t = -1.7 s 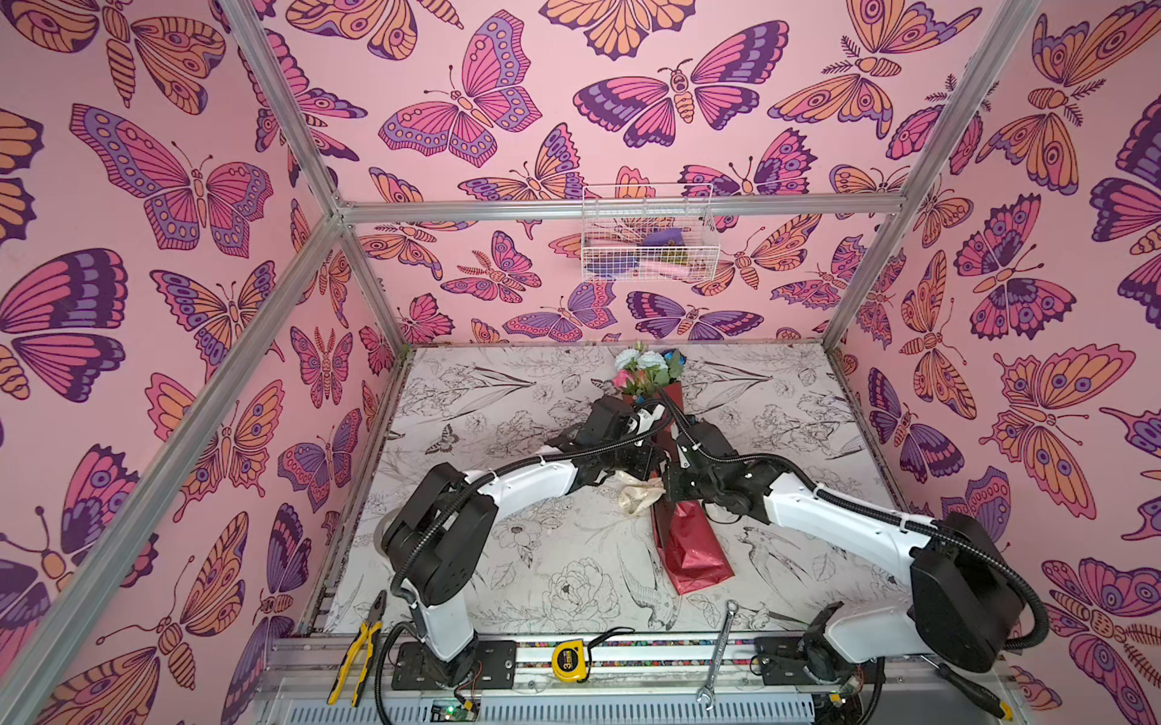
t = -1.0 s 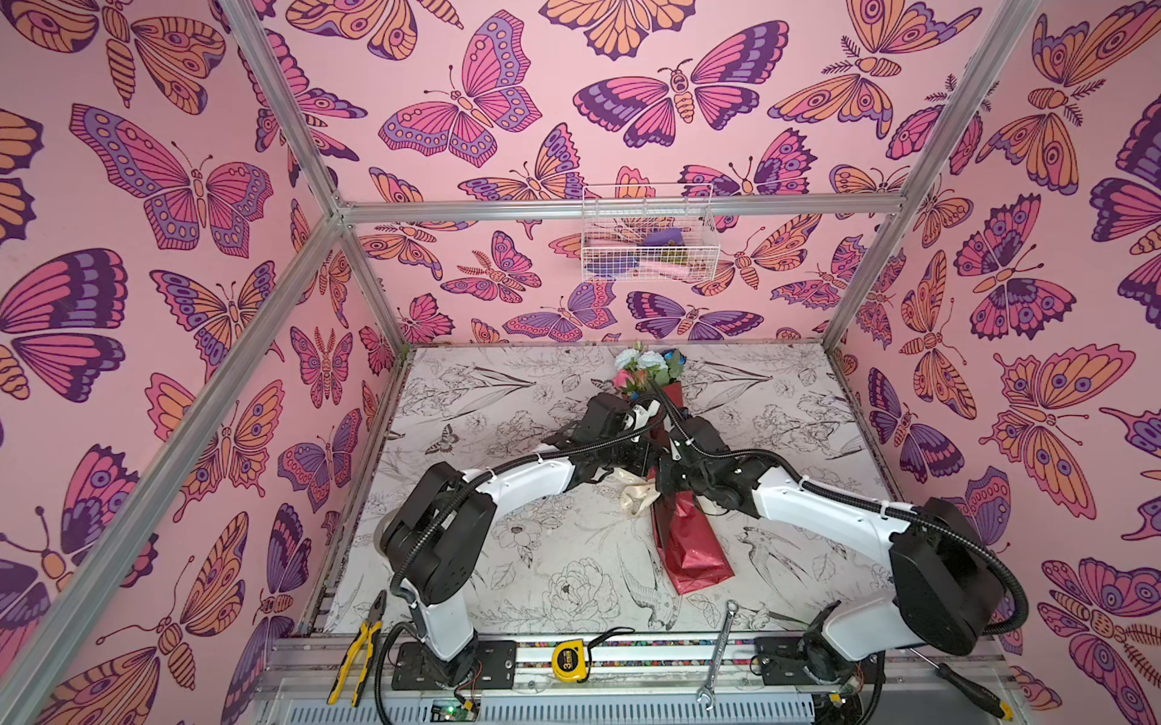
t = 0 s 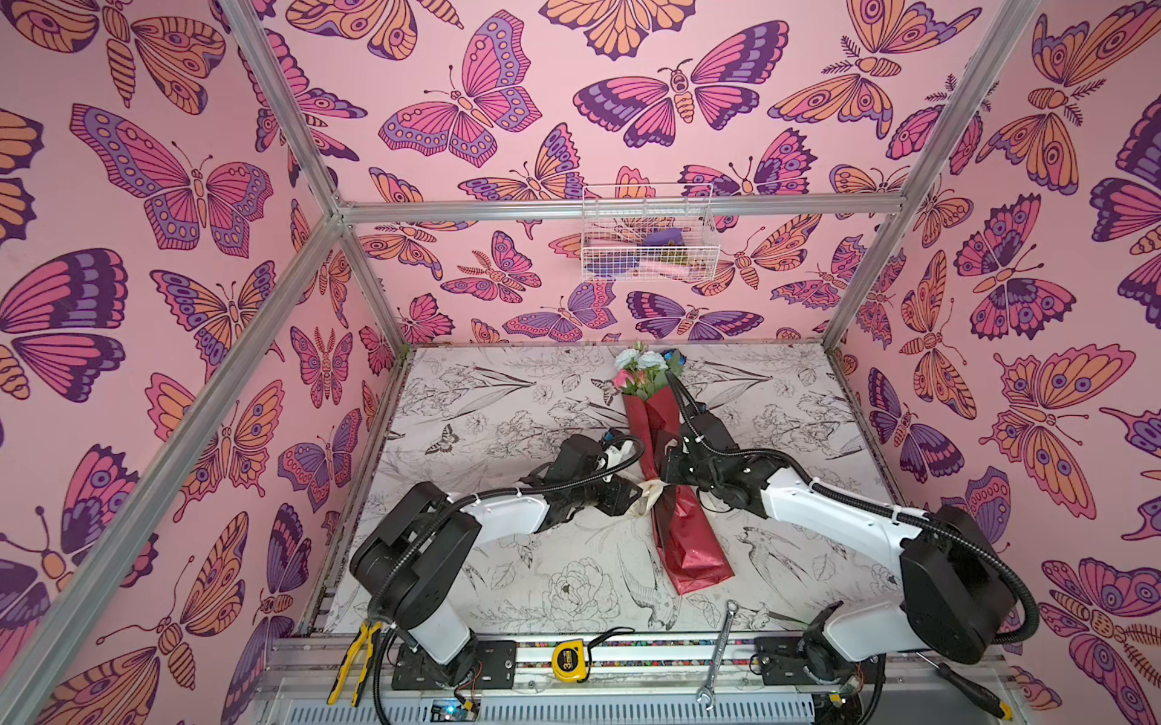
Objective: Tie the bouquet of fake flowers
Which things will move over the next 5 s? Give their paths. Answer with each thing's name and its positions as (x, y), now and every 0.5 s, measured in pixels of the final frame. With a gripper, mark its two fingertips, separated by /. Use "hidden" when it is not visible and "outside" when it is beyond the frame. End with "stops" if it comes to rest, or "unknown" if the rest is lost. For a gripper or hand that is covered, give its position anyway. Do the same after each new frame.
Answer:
robot's left gripper: (623, 482)/(641, 492) (629, 486)/(644, 496) (642, 497)/(657, 508) (651, 503)/(651, 504) (648, 499)/(648, 499) (639, 502)/(640, 502) (633, 507)/(634, 507) (624, 506)/(625, 506) (614, 501)/(615, 501) stops
robot's right gripper: (666, 457)/(666, 457) (664, 460)/(664, 460) (664, 458)/(664, 458) (672, 456)/(673, 456) (695, 444)/(695, 445) (705, 454)/(705, 454) (717, 463)/(718, 463) (722, 455)/(722, 455) (727, 458)/(727, 458) (712, 457)/(714, 458) (693, 456)/(714, 460)

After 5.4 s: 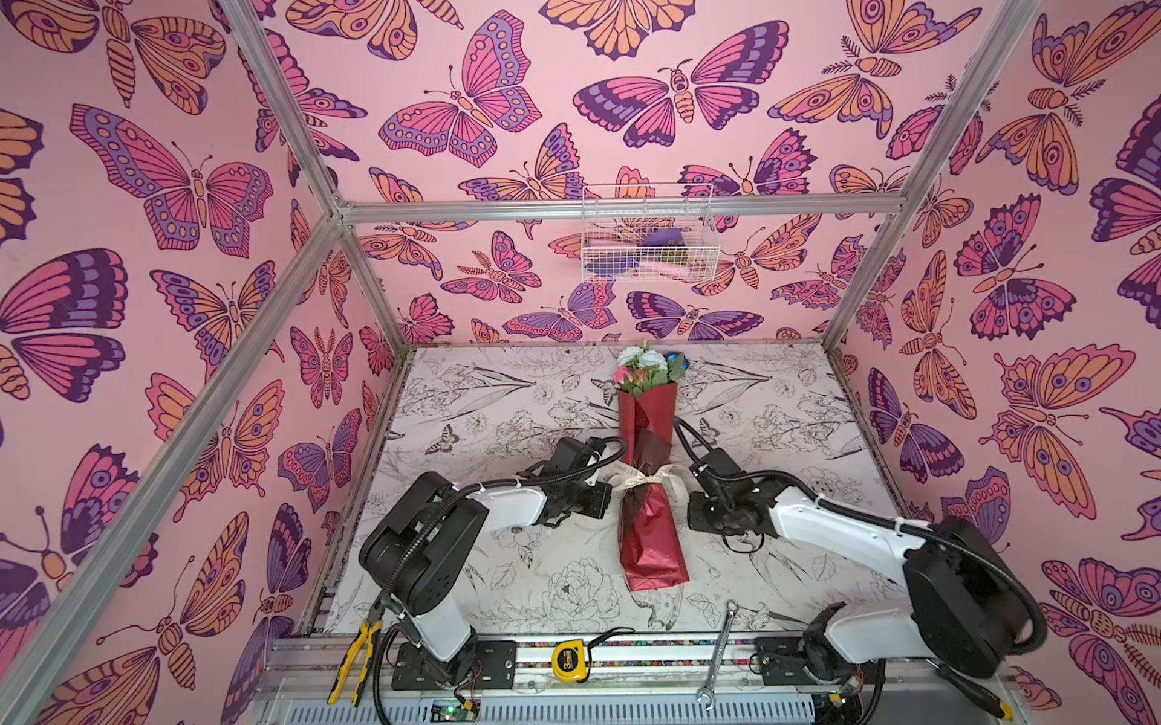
robot's left gripper: (609, 499)/(609, 499) (608, 502)/(609, 502) (606, 503)/(607, 503) (606, 502)/(607, 502) (606, 502)/(607, 502) (605, 502)/(606, 503) (601, 502)/(602, 502) (592, 506)/(593, 506) (595, 492)/(622, 495) (514, 440)/(563, 443) (451, 462)/(500, 459)
robot's right gripper: (688, 513)/(704, 516) (631, 493)/(653, 493) (703, 464)/(728, 466) (708, 494)/(734, 497) (678, 470)/(702, 468) (708, 461)/(708, 461) (717, 461)/(717, 461) (709, 464)/(716, 464) (694, 469)/(720, 471) (735, 433)/(782, 443) (774, 449)/(825, 462)

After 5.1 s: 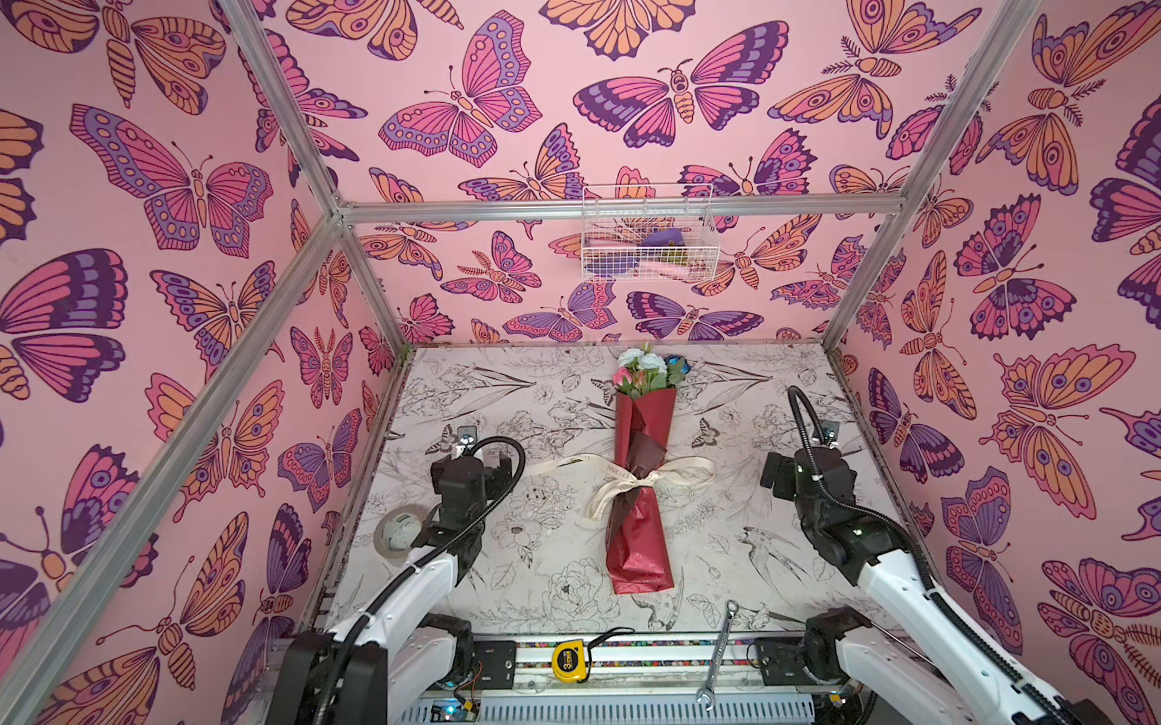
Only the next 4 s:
robot's right gripper: (775, 453)/(826, 465) (775, 448)/(824, 459) (763, 443)/(808, 450) (765, 439)/(810, 446) (765, 439)/(810, 446) (762, 439)/(806, 445) stops

